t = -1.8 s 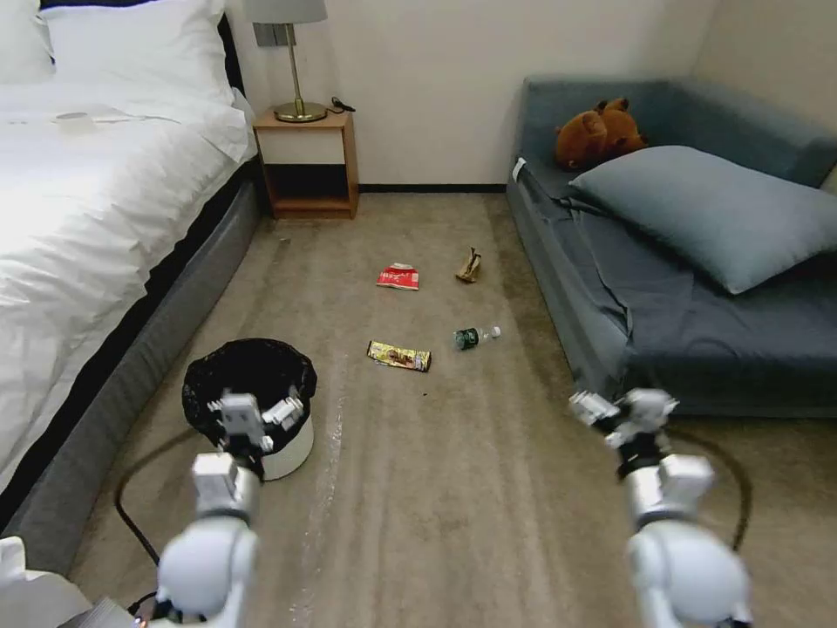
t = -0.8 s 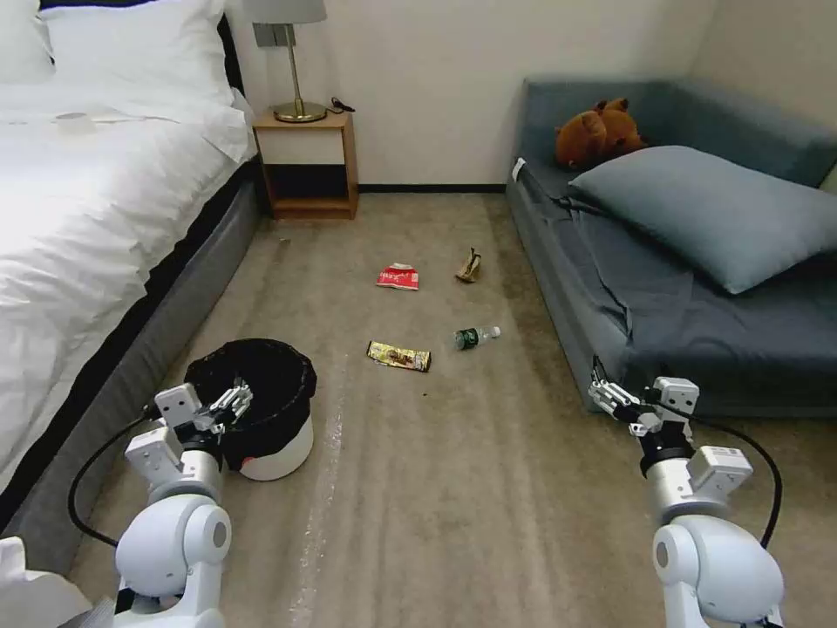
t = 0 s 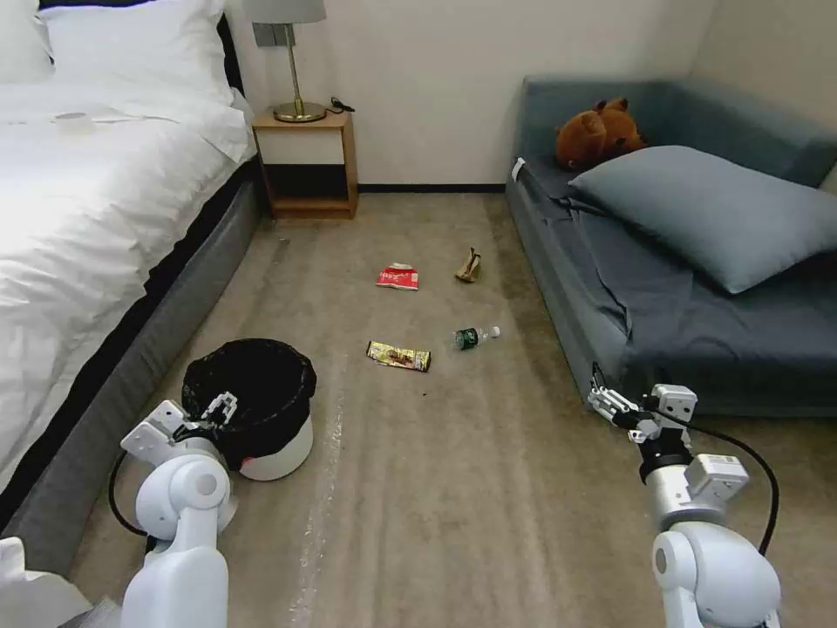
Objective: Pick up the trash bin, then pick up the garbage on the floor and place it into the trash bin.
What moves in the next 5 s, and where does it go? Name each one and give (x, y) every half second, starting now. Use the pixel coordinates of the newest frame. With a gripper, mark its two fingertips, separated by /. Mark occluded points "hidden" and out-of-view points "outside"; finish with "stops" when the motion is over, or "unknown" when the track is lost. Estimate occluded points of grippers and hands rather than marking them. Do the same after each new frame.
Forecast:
robot's left gripper: (188, 434)/(227, 395) (176, 440)/(211, 399) (199, 441)/(226, 408) (213, 431)/(221, 422) (214, 431)/(215, 430) (193, 413)/(194, 412) (192, 396)/(193, 395) (188, 412)/(189, 411) stops
robot's right gripper: (661, 371)/(595, 365) (662, 374)/(595, 368) (657, 373)/(592, 368) (651, 377)/(587, 372) (651, 380)/(587, 375) (648, 391)/(588, 379) (646, 375)/(583, 370) (625, 382)/(564, 382) (625, 387)/(565, 386) stops

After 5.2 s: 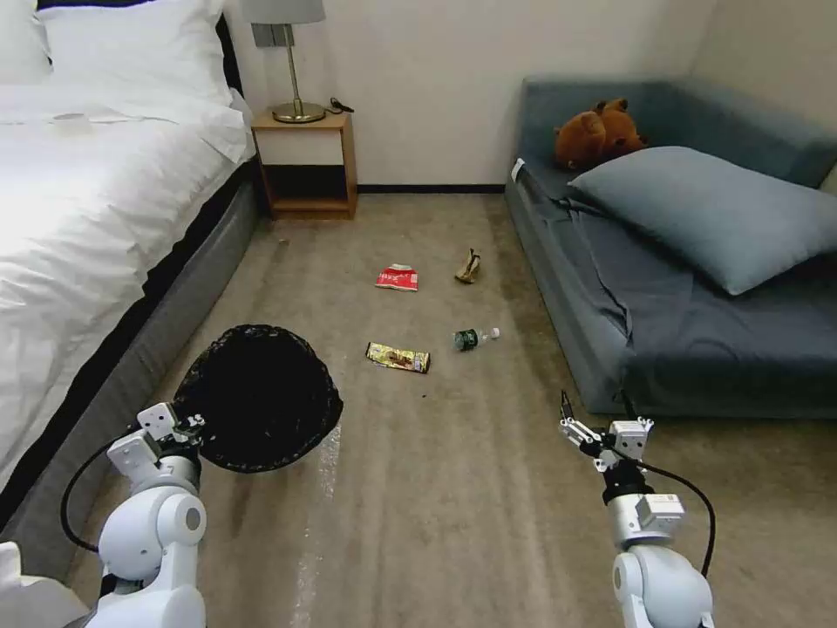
yellow snack wrapper: (398, 357) (397, 365) (396, 372) (396, 383) (396, 392) (396, 400) (395, 409) (396, 420) (395, 431) (394, 443) (395, 456)
plastic bottle with green label: (473, 339) (475, 345) (476, 352) (478, 360) (479, 369) (481, 376) (482, 385) (484, 395) (485, 405) (486, 416) (489, 428)

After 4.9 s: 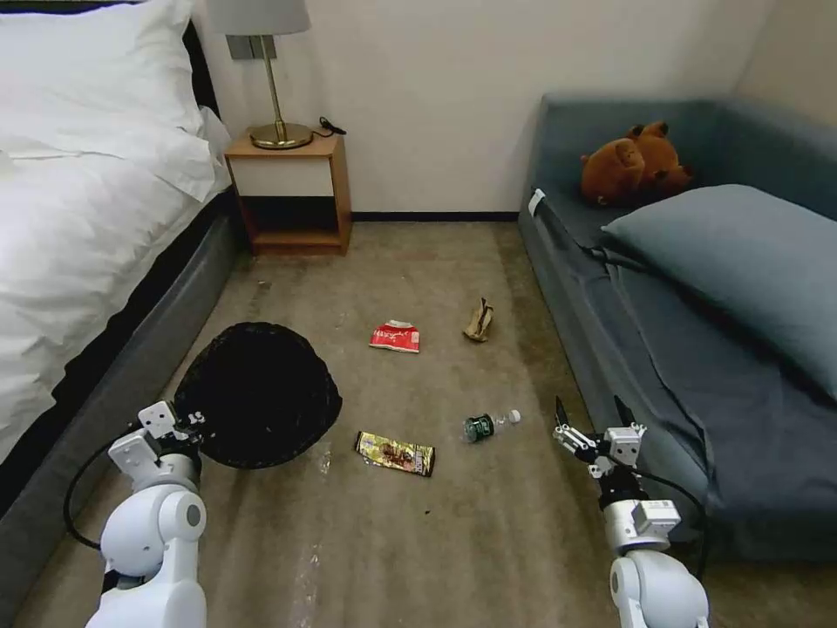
yellow snack wrapper: (395, 453) (393, 468) (392, 483) (391, 498) (391, 515) (391, 529) (390, 538) (389, 548) stops
plastic bottle with green label: (489, 425) (489, 438) (491, 451) (494, 465) (497, 480) (499, 492) (500, 500) (500, 509) stops
robot's left gripper: (194, 410)/(195, 409) (195, 414)/(196, 413) (196, 412)/(197, 411) (196, 409)/(197, 408) (196, 408)/(198, 408) (192, 407)/(194, 407) (194, 400)/(195, 399) (193, 399)/(194, 399) (190, 384)/(192, 384) (187, 393)/(189, 392) (199, 402)/(200, 401)
robot's right gripper: (616, 400)/(558, 401) (613, 401)/(556, 402) (612, 402)/(554, 403) (612, 401)/(554, 402) (615, 402)/(557, 402) (612, 403)/(555, 404) (610, 398)/(551, 402) (597, 371)/(537, 386) (508, 380)/(470, 418) (430, 464)/(420, 517) (398, 512)/(394, 567)

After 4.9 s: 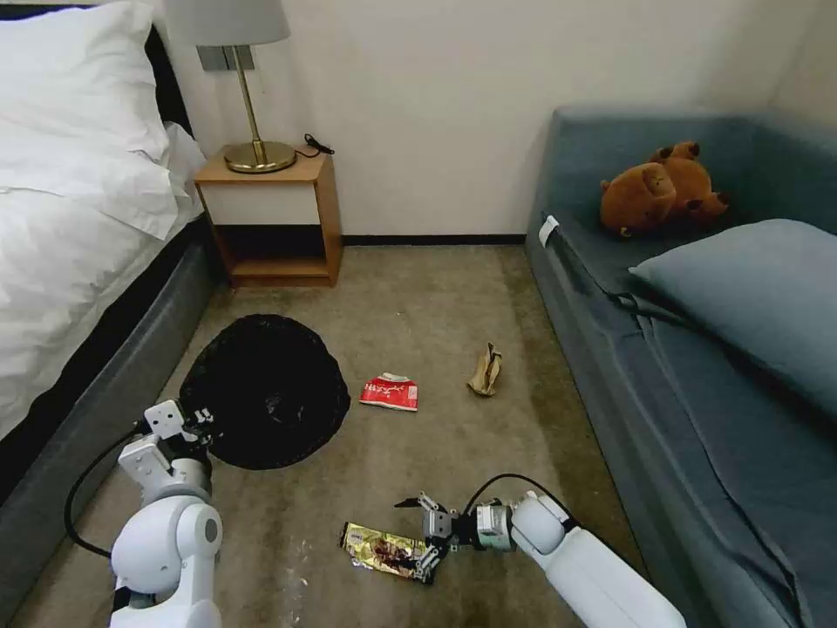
white trash bin with black liner: (264, 391) (264, 391) (263, 396) (264, 398) (265, 398) (267, 398) (270, 398) (276, 395) (281, 391) (284, 394) (286, 397)
yellow snack wrapper: (388, 552) (388, 552) (388, 552) (385, 554) (386, 553) (389, 535) (388, 464) (400, 418) (412, 372) (362, 369) (313, 365)
robot's left gripper: (197, 403)/(198, 403) (196, 404)/(198, 404) (197, 414)/(198, 414) (196, 410)/(197, 410) (198, 409)/(199, 408) (199, 411)/(200, 410) (203, 411)/(204, 410) (213, 405)/(214, 404) (217, 404)/(218, 403) (222, 403)/(223, 402) (229, 410)/(230, 410)
robot's right gripper: (398, 506)/(394, 561) (397, 523)/(394, 578) (399, 528)/(398, 581) (397, 541)/(396, 579) (396, 559)/(396, 567) (397, 559)/(397, 560) (395, 467)/(394, 467) (420, 406)/(420, 406) (411, 389)/(411, 390) (338, 373)/(338, 373) (271, 376)/(271, 377)

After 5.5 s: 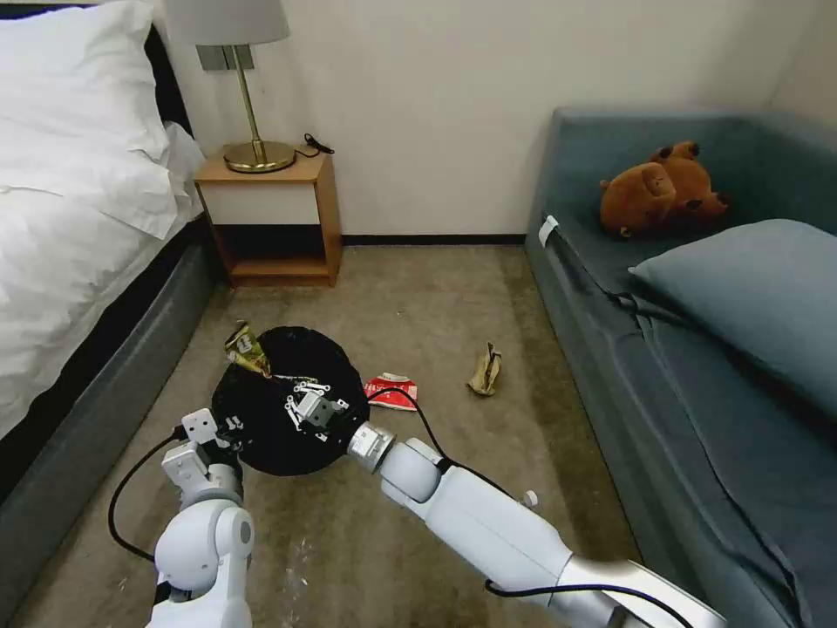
robot's right gripper: (272, 380)/(270, 383) (281, 367)/(258, 397) (295, 354)/(257, 402) (332, 322)/(290, 363) (403, 313)/(355, 342) (432, 330)/(391, 363) (470, 375)/(458, 422) (482, 434)/(496, 480) (492, 472)/(516, 517) (476, 486)/(500, 530) (476, 486)/(501, 530)

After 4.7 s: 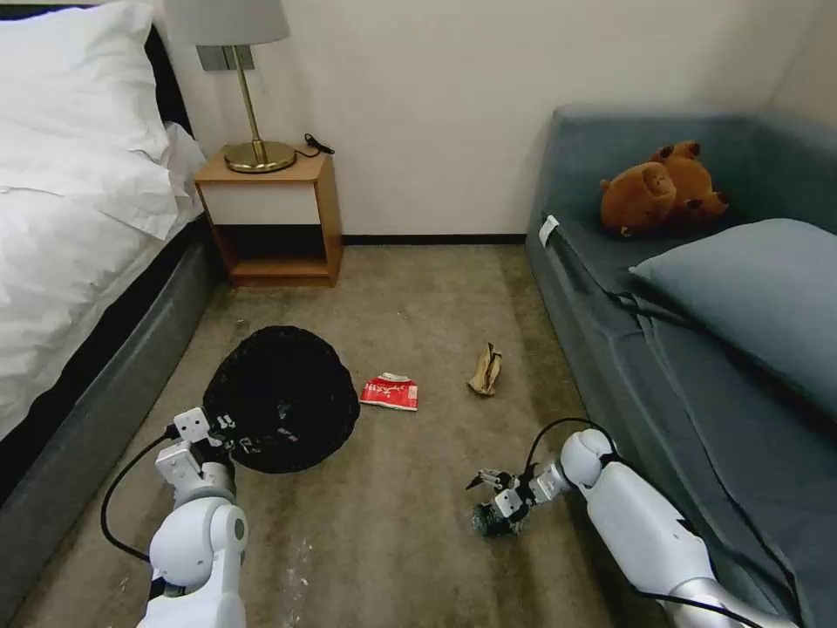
plastic bottle with green label: (501, 513) (501, 513) (498, 504) (494, 494) (490, 483) (459, 379) (416, 314) (352, 308) (306, 335) (290, 352) (293, 353)
robot's left gripper: (217, 409)/(219, 409) (218, 409)/(219, 408) (216, 408)/(217, 408) (216, 407)/(218, 406) (218, 407)/(220, 406) (221, 407)/(223, 406) (223, 407)/(224, 407) (226, 407)/(228, 406) (233, 408)/(235, 408) stops
robot's right gripper: (469, 489)/(494, 533) (481, 485)/(505, 528) (489, 493)/(504, 525) (492, 503)/(496, 513) (485, 481)/(488, 490) (450, 360)/(446, 368) (429, 311)/(421, 316) (352, 315)/(343, 321) (304, 340)/(296, 347) (297, 358)/(286, 368) (314, 349)/(280, 379)

